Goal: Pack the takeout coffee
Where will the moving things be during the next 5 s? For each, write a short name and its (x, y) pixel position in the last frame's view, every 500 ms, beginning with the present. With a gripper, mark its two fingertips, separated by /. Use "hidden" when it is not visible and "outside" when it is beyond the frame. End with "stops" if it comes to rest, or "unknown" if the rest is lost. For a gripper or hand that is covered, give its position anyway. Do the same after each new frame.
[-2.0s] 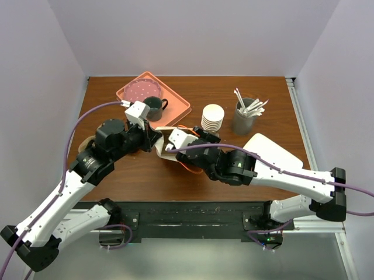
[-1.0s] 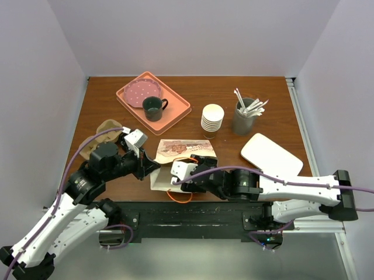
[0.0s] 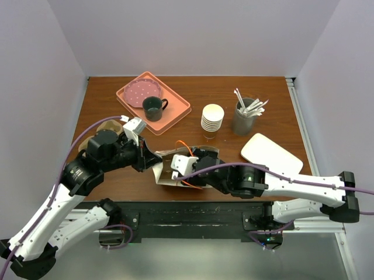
paper bag with orange handles: (186, 167) (188, 171) (188, 173) (189, 170) (190, 167) (189, 166) (188, 170) (189, 171) (188, 172) (187, 174) (186, 175)
robot's right gripper: (192, 169)/(197, 152) (202, 176)/(205, 159) (204, 178)/(208, 159) (206, 175)/(210, 156) (204, 174)/(206, 154) (200, 177)/(200, 157) (197, 173)/(199, 154) (195, 178)/(196, 159) (193, 178)/(193, 160) (198, 179)/(199, 163) (195, 182)/(196, 165)

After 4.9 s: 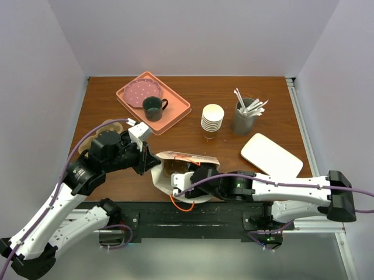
paper bag with orange handles: (186, 176) (187, 174) (187, 171) (188, 170) (188, 168) (188, 167) (189, 166) (190, 165) (190, 164) stops
robot's left gripper: (160, 160)/(160, 160) (162, 161)/(162, 161) (164, 163)/(164, 163) (164, 163)/(164, 163) (164, 163)/(164, 163) (165, 162)/(165, 162) (166, 161)/(166, 161) (167, 159)/(167, 159) (168, 159)/(168, 159) (168, 158)/(168, 158) (169, 161)/(169, 161)
robot's right gripper: (196, 181)/(196, 165) (195, 177)/(196, 161) (192, 176)/(193, 160) (187, 172)/(188, 156) (191, 169)/(193, 153) (194, 169)/(196, 154) (196, 168)/(199, 153) (197, 168)/(201, 153) (194, 165)/(199, 150) stops

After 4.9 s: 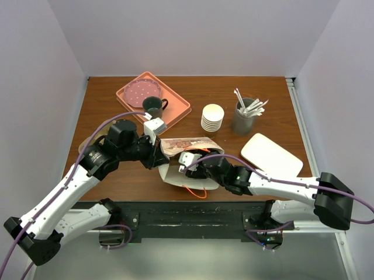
paper bag with orange handles: (191, 163) (190, 161) (190, 160) (191, 160) (198, 164) (201, 166) stops
brown cardboard cup carrier: hidden hidden hidden hidden (195, 164) (198, 167) (199, 170) (200, 172) (200, 173) hidden hidden
robot's left gripper: (169, 161)/(169, 161) (169, 162)/(169, 162) (169, 162)/(169, 162) (170, 162)/(170, 162) (173, 157)/(173, 157) (176, 157)/(176, 157) (176, 158)/(178, 160) (177, 146)/(184, 151) (175, 143)/(184, 149) (172, 135)/(183, 141) (166, 128)/(180, 135)
robot's right gripper: (195, 164)/(200, 150) (193, 163)/(198, 149) (192, 161)/(197, 148) (195, 163)/(201, 147) (203, 168)/(209, 148) (208, 172)/(213, 151) (208, 175)/(213, 153) (208, 174)/(213, 152) (208, 172)/(214, 151) (205, 167)/(212, 146) (203, 160)/(214, 139)

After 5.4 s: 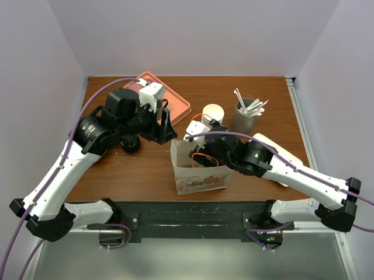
robot's left gripper: (162, 128)/(176, 134) (160, 126)/(175, 133) (158, 123)/(173, 131) (151, 117)/(169, 123) (150, 119)/(167, 126) (151, 120)/(167, 126) (153, 120)/(170, 126) (155, 119)/(172, 125) (156, 121)/(173, 126) (155, 123)/(172, 128) (149, 126)/(166, 131)
robot's right gripper: (203, 154)/(216, 134) (205, 146)/(215, 133) (210, 138)/(222, 126) (215, 110)/(238, 100) (223, 79)/(245, 76) (233, 94)/(242, 92) (234, 92)/(239, 91) (234, 94)/(237, 93) (237, 92)/(237, 92) (240, 92)/(240, 92) (251, 82)/(251, 82)

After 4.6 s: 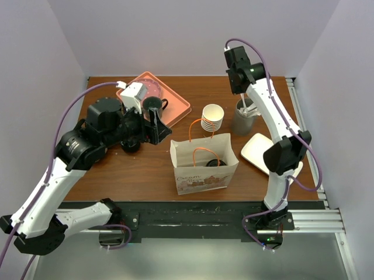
white wrapped straw: (244, 103) (248, 97) (264, 85) (274, 89) (256, 120) (237, 145) (224, 142) (203, 146) (187, 157) (193, 159) (211, 159)
robot's left gripper: (154, 125)/(170, 130) (148, 126)/(164, 132) (146, 128)/(163, 133) (146, 128)/(163, 133) (142, 130)/(159, 135) (139, 132)/(157, 136) (136, 133)/(154, 138) (136, 136)/(154, 140) (131, 136)/(149, 139) (130, 125)/(149, 131) (120, 122)/(139, 129)
robot's right gripper: (242, 90)/(242, 90) (254, 81)/(254, 81) (270, 67)/(270, 67) (303, 79)/(303, 79) (274, 115)/(274, 115) (260, 137)/(260, 137) (239, 131)/(239, 131) (209, 131)/(209, 131) (185, 136)/(193, 131) (199, 122)/(220, 116) (243, 123)/(262, 122)

